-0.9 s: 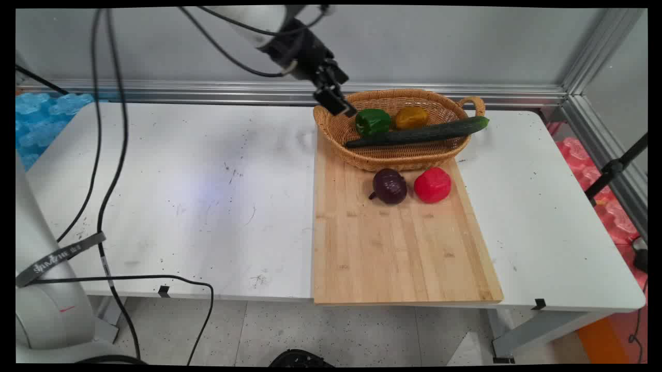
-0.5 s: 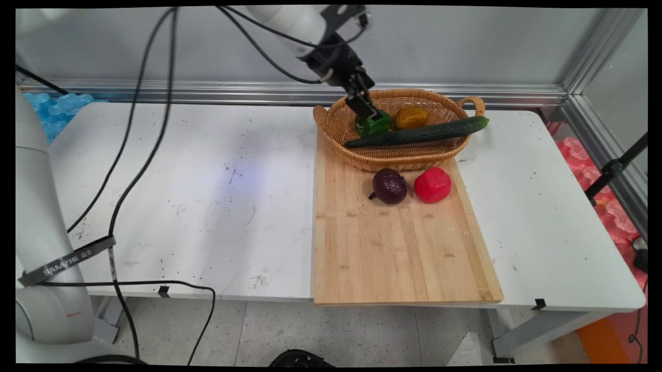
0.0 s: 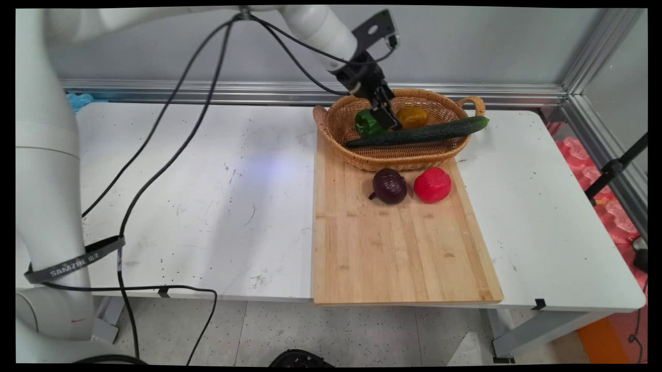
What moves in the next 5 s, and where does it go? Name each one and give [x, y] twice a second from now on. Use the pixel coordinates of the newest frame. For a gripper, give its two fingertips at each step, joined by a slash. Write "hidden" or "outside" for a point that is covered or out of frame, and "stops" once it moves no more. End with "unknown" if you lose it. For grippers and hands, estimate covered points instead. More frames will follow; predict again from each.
long green cucumber: [419, 133] [419, 133] [421, 126] [423, 118] [426, 105] [427, 87] [420, 122] [413, 161] [405, 211] [403, 244] [391, 256]
robot gripper: [394, 132]/[400, 122] [407, 144]/[408, 129] [412, 141]/[413, 125] [417, 136]/[418, 120] [421, 128]/[422, 112] [422, 115]/[423, 98] [414, 152]/[414, 134] [405, 193]/[405, 173] [397, 242]/[396, 221] [395, 273]/[394, 252] [382, 284]/[384, 264]

